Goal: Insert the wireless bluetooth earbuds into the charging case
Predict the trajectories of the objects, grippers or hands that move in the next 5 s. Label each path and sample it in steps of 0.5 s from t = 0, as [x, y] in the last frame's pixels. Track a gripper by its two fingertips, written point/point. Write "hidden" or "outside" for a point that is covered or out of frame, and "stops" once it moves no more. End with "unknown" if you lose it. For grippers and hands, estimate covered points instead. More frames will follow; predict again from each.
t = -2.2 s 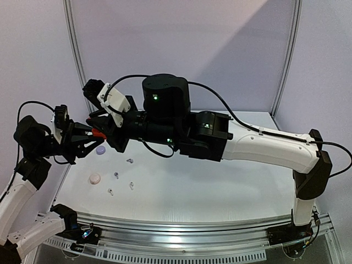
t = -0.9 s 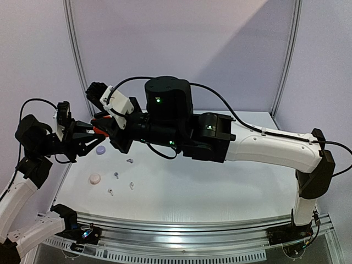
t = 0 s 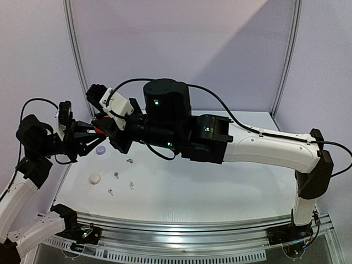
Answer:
red earbud charging case: [102, 126] [103, 126] [113, 138] [111, 148] [111, 149] [112, 154] [111, 156] [110, 153] [111, 145] [109, 131] [106, 132]
robot's left gripper: [105, 130]/[104, 135] [105, 130]/[104, 135] [113, 141]/[114, 146] [109, 147]/[110, 153] [109, 146]/[110, 152] [111, 148]/[112, 155] [110, 156]/[110, 162] [110, 154]/[109, 161] [110, 147]/[109, 152] [110, 134]/[109, 138] [108, 134]/[107, 139]
robot's right gripper: [95, 122]/[98, 117] [94, 124]/[98, 117] [93, 112]/[100, 103] [109, 135]/[116, 131] [117, 149]/[122, 143] [122, 156]/[129, 144] [102, 112]/[110, 103] [97, 146]/[98, 144] [96, 135]/[97, 134] [95, 162]/[96, 162] [105, 165]/[109, 157]

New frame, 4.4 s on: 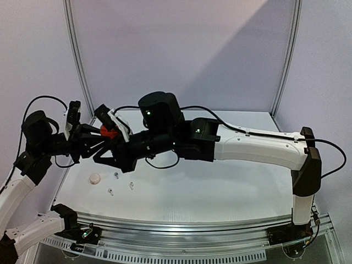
red earbud charging case: [109, 131] [107, 131] [105, 138] [106, 140] [107, 138] [109, 135] [110, 137] [120, 154] [202, 147] [217, 152] [220, 156]
robot's left gripper: [110, 135]/[109, 139] [108, 133]/[107, 138] [105, 141]/[104, 147] [107, 144]/[106, 149] [110, 142]/[108, 146] [111, 138]/[109, 142] [111, 139]/[110, 143] [116, 135]/[109, 152] [109, 136]/[117, 148] [106, 137]/[116, 149] [106, 136]/[116, 149]
robot's right gripper: [95, 159]/[95, 159] [103, 166]/[107, 160] [107, 135]/[119, 106] [107, 149]/[112, 130] [107, 144]/[109, 138] [107, 143]/[110, 135] [108, 144]/[111, 136] [118, 161]/[120, 156] [205, 145]/[209, 146] [222, 154]/[225, 155] [219, 151]/[230, 156]

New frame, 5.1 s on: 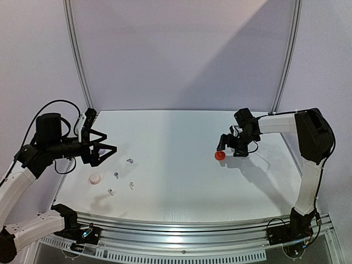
pink earbud charging case: [95, 179] [95, 179] [95, 179] [95, 179] [95, 179] [95, 179] [95, 179] [95, 179] [95, 178] [101, 146] [123, 135]
robot's left gripper: [106, 136]/[116, 149] [107, 136]/[116, 149] [107, 136]/[116, 149] [107, 137]/[116, 150] [103, 137]/[113, 148] [96, 151]/[104, 158] [91, 168]/[91, 182] [96, 171]/[94, 184] [96, 175]/[95, 184] [102, 144]/[100, 155] [128, 126]/[126, 142]
robot's right gripper: [217, 150]/[233, 155] [210, 158]/[229, 154] [216, 156]/[223, 154] [211, 158]/[229, 153] [212, 136]/[231, 131] [196, 103]/[214, 101] [172, 121]/[189, 114] [171, 132]/[189, 124] [173, 135]/[191, 128] [175, 123]/[194, 120] [131, 114]/[146, 111]

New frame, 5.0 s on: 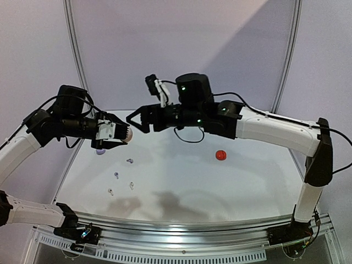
pink earbud charging case: [125, 134] [126, 135] [126, 135] [133, 134] [130, 115] [126, 116] [125, 120] [125, 125] [127, 132] [127, 135] [126, 135]
robot's left gripper: [128, 126]/[126, 142] [129, 126]/[128, 142] [128, 120]/[128, 143] [119, 122]/[116, 149] [122, 118]/[118, 130] [126, 119]/[121, 128] [124, 121]/[123, 125] [125, 127]/[124, 133] [125, 132]/[124, 139] [125, 136]/[124, 143] [124, 138]/[124, 144]
robot's right gripper: [128, 119]/[143, 116] [126, 135]/[134, 133] [126, 135]/[129, 134] [136, 136]/[138, 133] [132, 120]/[134, 116] [129, 122]/[130, 117] [127, 125]/[131, 114] [124, 129]/[129, 117] [127, 134]/[131, 123] [128, 129]/[133, 119] [126, 119]/[133, 107]

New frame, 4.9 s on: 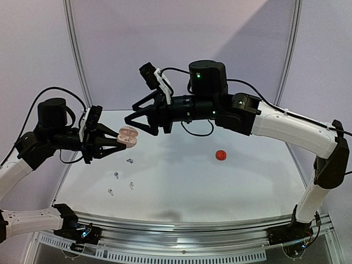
pink earbud charging case: [128, 137] [109, 124] [92, 120] [92, 123] [91, 123] [91, 123] [91, 123] [92, 125] stops
white earbud: [131, 186] [131, 186] [131, 186] hidden hidden hidden hidden hidden hidden [174, 198] [175, 198]
robot's left gripper: [125, 139]/[124, 145] [105, 123]/[106, 126] [92, 125]/[94, 127] [92, 127]/[94, 129] [91, 127]/[93, 129] [91, 127]/[93, 129] [91, 127]/[93, 129] [93, 129]/[95, 131] stops
robot's right gripper: [126, 120]/[134, 108] [137, 98]/[148, 96] [124, 176]/[135, 172] [124, 182]/[134, 177] [128, 186]/[134, 182] [131, 185]/[133, 184] [145, 190]/[147, 188] [172, 198]/[175, 196] [168, 195]/[175, 190] [162, 190]/[175, 183] [170, 198]/[178, 193]

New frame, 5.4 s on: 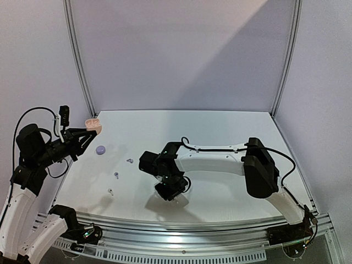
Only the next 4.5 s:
pink earbud charging case: [93, 127] [93, 127] [93, 127] [89, 120] [89, 114] [89, 111] [89, 114] [90, 118] [91, 121] [91, 122]
white earbud: [175, 199] [175, 199] [175, 198] hidden hidden [85, 87] [84, 94] [85, 102] [85, 106] [85, 107]
robot's left gripper: [93, 131]/[95, 132] [93, 131]/[95, 132] [93, 131]/[95, 132] [91, 127]/[93, 129] [89, 116]/[91, 119] [90, 113]/[91, 118] [91, 116]/[91, 121] [92, 120]/[92, 125] [93, 122]/[93, 127] [93, 123]/[93, 129]
robot's right gripper: [170, 198]/[176, 194] [174, 198]/[178, 195] [173, 197]/[176, 195] [149, 147]/[152, 146] [113, 76]/[116, 75] [85, 89]/[88, 87] [85, 96]/[87, 94] [85, 105]/[88, 102] [84, 108]/[87, 105] [84, 109]/[86, 106]

